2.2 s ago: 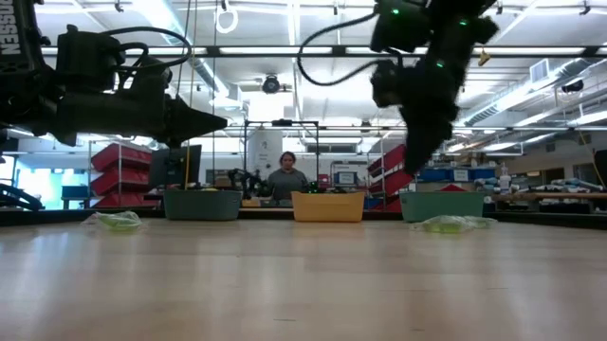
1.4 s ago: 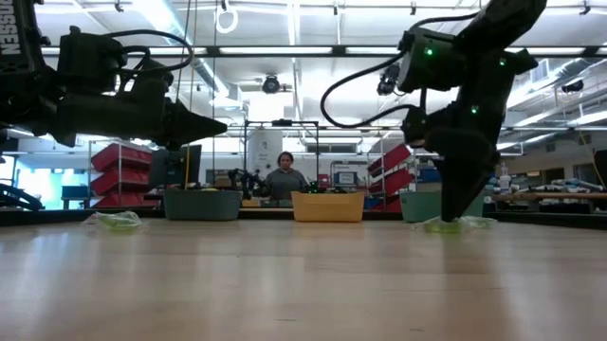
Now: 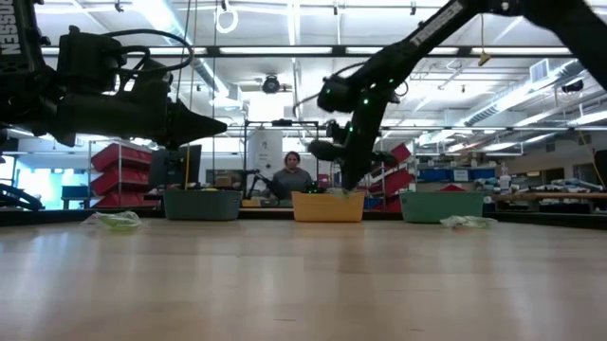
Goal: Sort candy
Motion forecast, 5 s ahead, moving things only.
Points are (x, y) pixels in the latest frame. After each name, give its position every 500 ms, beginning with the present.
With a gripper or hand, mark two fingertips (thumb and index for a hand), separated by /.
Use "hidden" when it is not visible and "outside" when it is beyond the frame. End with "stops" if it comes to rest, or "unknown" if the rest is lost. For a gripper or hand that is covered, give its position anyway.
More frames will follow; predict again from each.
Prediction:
pale candy in clear wrapper: (460, 222) (460, 222) (460, 222) (460, 222) (455, 219) (428, 207) (327, 176) (314, 198) stops
robot's right gripper: (344, 190)/(344, 190) (342, 197)/(352, 197) (373, 158)/(373, 158) (436, 189)/(441, 189) (448, 218)/(461, 216) (428, 207)/(428, 207) (330, 172)/(330, 172) (315, 199)/(316, 200) (310, 195)/(319, 196) (340, 164)/(340, 164) (393, 164)/(393, 164)

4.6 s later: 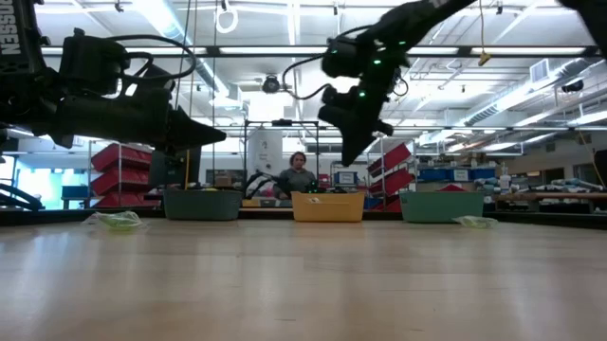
green candy in clear wrapper: (475, 222) (476, 221) (477, 220) (466, 214) (410, 183) (370, 169) (354, 183) (337, 196) hidden hidden hidden
robot's left gripper: (226, 138)/(226, 138) (226, 137)/(226, 137) (226, 138)/(226, 138) (226, 139)/(226, 139) (226, 139)/(226, 139) (226, 138)/(226, 138) (226, 139)/(226, 139) (226, 137)/(226, 137) (232, 127)/(232, 127) (248, 164)/(248, 164) (131, 180)/(130, 180)
robot's right gripper: (344, 164)/(344, 164) (415, 172)/(415, 172) (460, 201)/(471, 199) (473, 228)/(487, 224) (440, 203)/(441, 203) (351, 153)/(351, 153) (332, 187)/(332, 187) (329, 198)/(335, 200) (333, 151)/(339, 153) (326, 124)/(326, 124) (327, 125)/(328, 125)

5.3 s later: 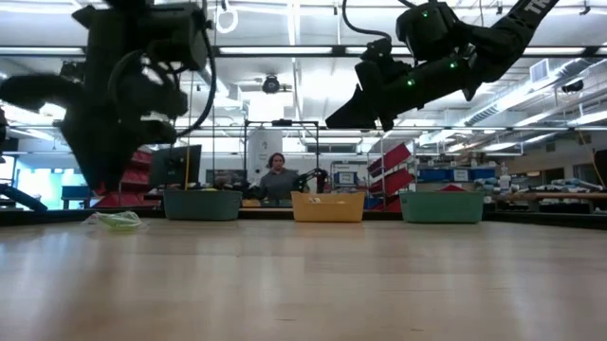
green candy in clear wrapper: (116, 222) (116, 222) (116, 221) (137, 214) (235, 179) (307, 171) (313, 189) (311, 192) stops
human hand: outside outside outside outside outside outside outside (74, 32)/(149, 51) (68, 5)/(132, 23) outside outside
robot's left gripper: (110, 189)/(96, 187) (126, 208)/(106, 211) (124, 222)/(105, 225) (142, 211)/(141, 211) (263, 148)/(263, 148) (317, 162)/(317, 162) (317, 189)/(317, 189) (315, 190)/(316, 191) (312, 182)/(314, 183) (309, 183)/(311, 185) (313, 165)/(313, 165)
robot's right gripper: (326, 123)/(328, 124) (326, 123)/(328, 124) (326, 123)/(328, 125) (326, 123)/(328, 125) (338, 112)/(340, 113) (340, 109)/(342, 111) (340, 109)/(342, 111) (340, 109)/(342, 111) (340, 109)/(342, 110) (339, 109)/(343, 111) (346, 117)/(346, 117)

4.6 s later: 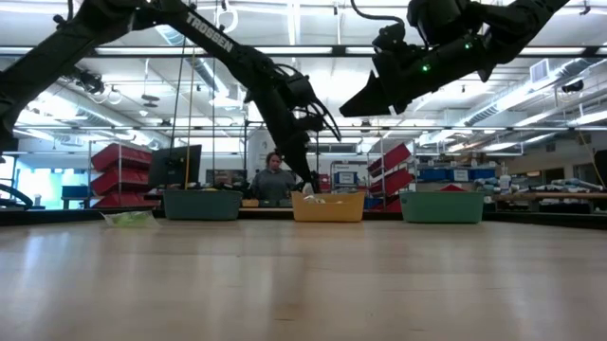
green candy in clear wrapper: (129, 219) (129, 219) (129, 219) (129, 219) (129, 219) (129, 219) (129, 219) (129, 219) (129, 219) (163, 202) (218, 174)
robot's left gripper: (307, 180)/(309, 181) (319, 162)/(319, 162) (351, 141)/(351, 141) (362, 137)/(362, 137) (304, 131)/(304, 131) (196, 137)/(196, 137) (138, 186)/(137, 185) (154, 196)/(147, 197) (149, 206)/(139, 209) (142, 223)/(132, 227) (233, 169)/(233, 169)
robot's right gripper: (340, 111)/(343, 113) (348, 120)/(348, 120) (358, 124)/(358, 124) (364, 111)/(364, 111) (377, 125)/(377, 125) stops

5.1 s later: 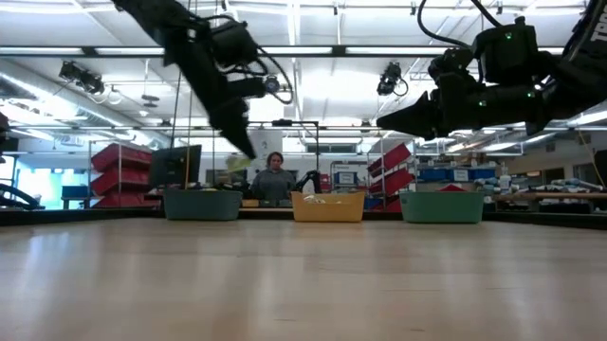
green candy in clear wrapper: (240, 162) (310, 173) (332, 187) (336, 192) (340, 197) stops
green plastic bin: (442, 207) (442, 207) (442, 207) (442, 207) (442, 207) (442, 207) (442, 207) (438, 206) (420, 205) (401, 204) (398, 206)
robot's left gripper: (250, 159)/(250, 159) (318, 166)/(318, 166) (339, 178)/(339, 178) (334, 174)/(335, 177) (351, 130)/(351, 130) (334, 114)/(334, 114) (273, 108)/(273, 108) (243, 153)/(243, 153) (240, 159)/(240, 159) (220, 170)/(220, 170) (225, 199)/(225, 199)
robot's right gripper: (376, 124)/(376, 124) (376, 122)/(376, 122) (376, 120)/(376, 120) (376, 121)/(376, 121) (380, 151)/(380, 151) (385, 156)/(385, 156) (470, 166)/(470, 166) (495, 193)/(495, 193) (454, 203)/(454, 203) (429, 196)/(429, 196) (421, 181)/(421, 181)

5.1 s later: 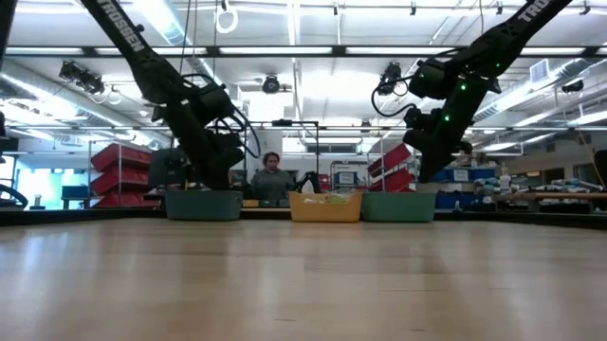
gray-blue plastic bin: (204, 205) (212, 205) (211, 205) (211, 205) (215, 205) (223, 205) (236, 205) (244, 206) stops
robot's left gripper: (229, 200)/(229, 200) (250, 187)/(250, 187) (261, 173)/(261, 173) (176, 177)/(176, 177) (168, 194)/(168, 194) (186, 195)/(186, 195) (200, 193)/(200, 193) (214, 183)/(214, 183) (245, 158)/(245, 158) (251, 190)/(251, 190) (278, 164)/(278, 164)
robot's right gripper: (421, 181)/(421, 181) (421, 181)/(421, 181) (422, 181)/(422, 181) (423, 182)/(423, 182) (423, 182)/(423, 182) (422, 182)/(422, 182) (421, 182)/(421, 182) (417, 181)/(417, 181) (386, 170)/(386, 170) (375, 182)/(375, 182) (362, 145)/(362, 145)

